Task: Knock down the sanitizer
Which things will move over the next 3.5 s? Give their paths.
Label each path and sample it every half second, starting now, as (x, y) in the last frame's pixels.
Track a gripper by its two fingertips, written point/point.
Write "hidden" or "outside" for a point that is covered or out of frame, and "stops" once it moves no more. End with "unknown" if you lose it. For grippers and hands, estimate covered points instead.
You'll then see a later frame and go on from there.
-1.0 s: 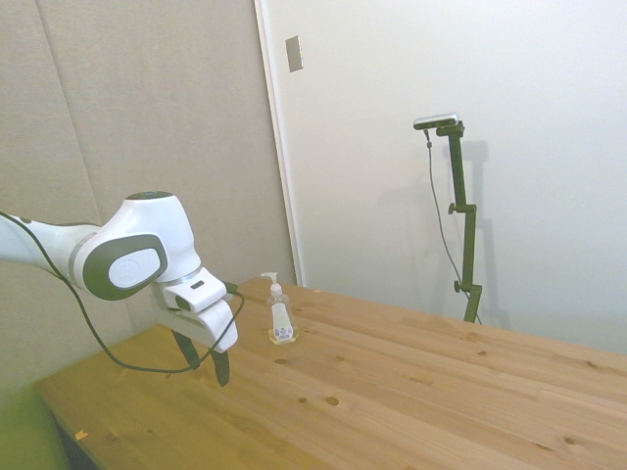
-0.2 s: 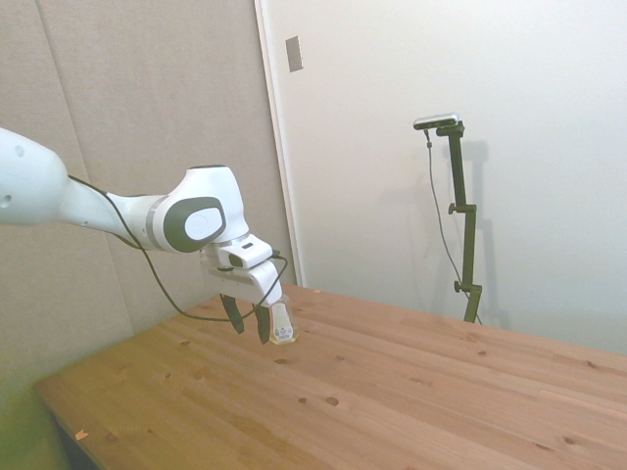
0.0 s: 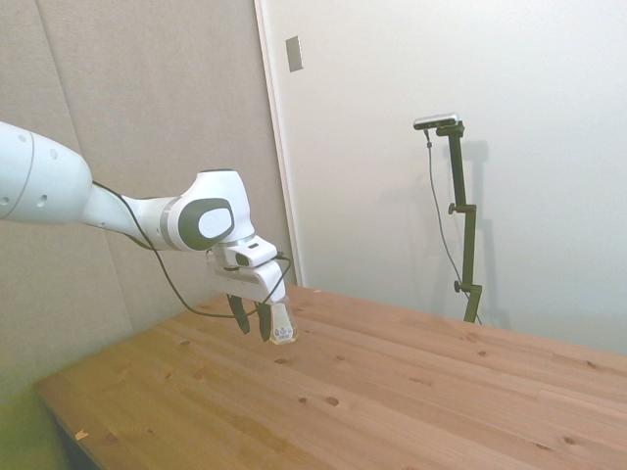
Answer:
gripper: (267, 335)/(246, 327) (272, 334)/(262, 331) (278, 327)/(277, 327) (285, 319)/(285, 319) (289, 310)/(289, 310) (296, 304)/(296, 304) (294, 298)/(294, 298) (281, 300)/(279, 299)

